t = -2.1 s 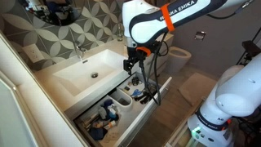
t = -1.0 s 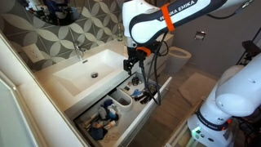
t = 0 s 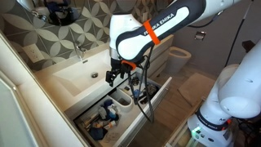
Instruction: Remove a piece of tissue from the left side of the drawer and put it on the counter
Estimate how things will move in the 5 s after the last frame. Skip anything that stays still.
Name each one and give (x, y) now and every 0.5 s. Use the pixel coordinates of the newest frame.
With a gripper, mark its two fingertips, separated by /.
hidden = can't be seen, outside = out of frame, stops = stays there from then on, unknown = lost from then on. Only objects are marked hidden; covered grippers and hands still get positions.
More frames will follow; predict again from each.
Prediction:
gripper: (122, 78)/(112, 85) (121, 78)/(112, 85) (123, 87)/(114, 95) (123, 97)/(116, 107) (122, 99)/(116, 108) (122, 99)/(116, 108) (119, 98)/(114, 108) (115, 104)/(112, 109) (113, 107)/(111, 110) (112, 109)/(111, 110) (112, 110)/(111, 111)

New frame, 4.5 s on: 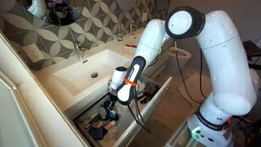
white tissue: (112, 110) (112, 110) (112, 110) (112, 110) (112, 110) (112, 111) (112, 111) (113, 109) (118, 105) (125, 94) (131, 84)
gripper: (112, 109)/(111, 110) (112, 110)/(111, 111) (114, 110)/(113, 112) (115, 109)/(114, 111) (113, 108)/(112, 110) (112, 111)/(112, 111) (112, 109)/(112, 109) (111, 105)/(111, 105) (117, 102)/(117, 102) (125, 88)/(125, 88) (133, 75)/(132, 75)

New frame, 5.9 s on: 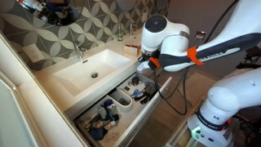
white tissue: (143, 66) (145, 57) (147, 54) (144, 50) (138, 52) (134, 54) (134, 55) (134, 55) (133, 56) (132, 57) (131, 57)
gripper: (146, 60)/(146, 60) (149, 51)/(149, 51) (151, 47)/(151, 47) (148, 44)/(147, 44) (140, 46)/(140, 46) (137, 48)/(137, 48) (138, 48)/(138, 48) (138, 49)/(137, 49) (137, 52)/(137, 52) (138, 55)/(138, 55) (139, 55)/(138, 55)

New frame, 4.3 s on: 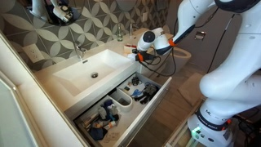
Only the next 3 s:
gripper: (138, 54)/(138, 54) (138, 55)/(138, 55) (140, 55)/(136, 55) (142, 53)/(134, 53) (143, 52)/(134, 53) (139, 62)/(129, 64) (137, 64)/(128, 68)

